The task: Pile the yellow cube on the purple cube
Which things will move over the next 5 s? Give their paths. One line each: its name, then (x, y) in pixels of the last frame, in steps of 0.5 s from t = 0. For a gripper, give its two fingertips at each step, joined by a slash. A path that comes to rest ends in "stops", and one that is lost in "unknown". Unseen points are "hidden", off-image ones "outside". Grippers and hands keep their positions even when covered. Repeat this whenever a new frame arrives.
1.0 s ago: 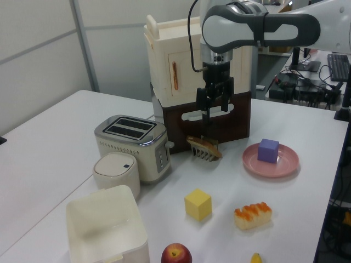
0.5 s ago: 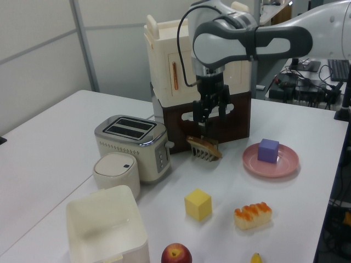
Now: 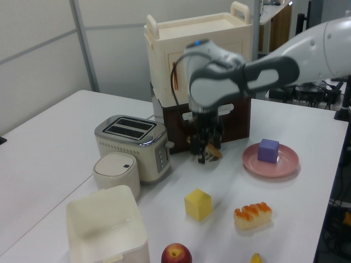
yellow cube: (198, 204) (198, 204) (198, 204) (200, 201) (215, 164) (243, 138) (253, 135) (262, 133) (275, 127) (276, 128) (278, 132)
purple cube: (268, 151) (268, 151) (268, 151) (268, 151) (268, 151) (268, 151) (269, 150) (276, 148) (283, 147) (280, 151) (280, 151)
gripper: (217, 150)/(203, 163) (212, 174)/(197, 191) (209, 189)/(193, 208) (207, 199)/(194, 215) (223, 161)/(213, 171) (254, 130)/(246, 138) (259, 135)/(252, 143) (267, 131)/(260, 139) (284, 123)/(278, 131) (282, 125)/(276, 132) (283, 130)/(278, 138)

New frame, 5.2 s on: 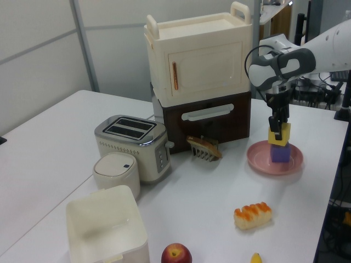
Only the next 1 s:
gripper: (285, 132)/(280, 140) (286, 128)/(279, 139) (261, 111)/(249, 122)

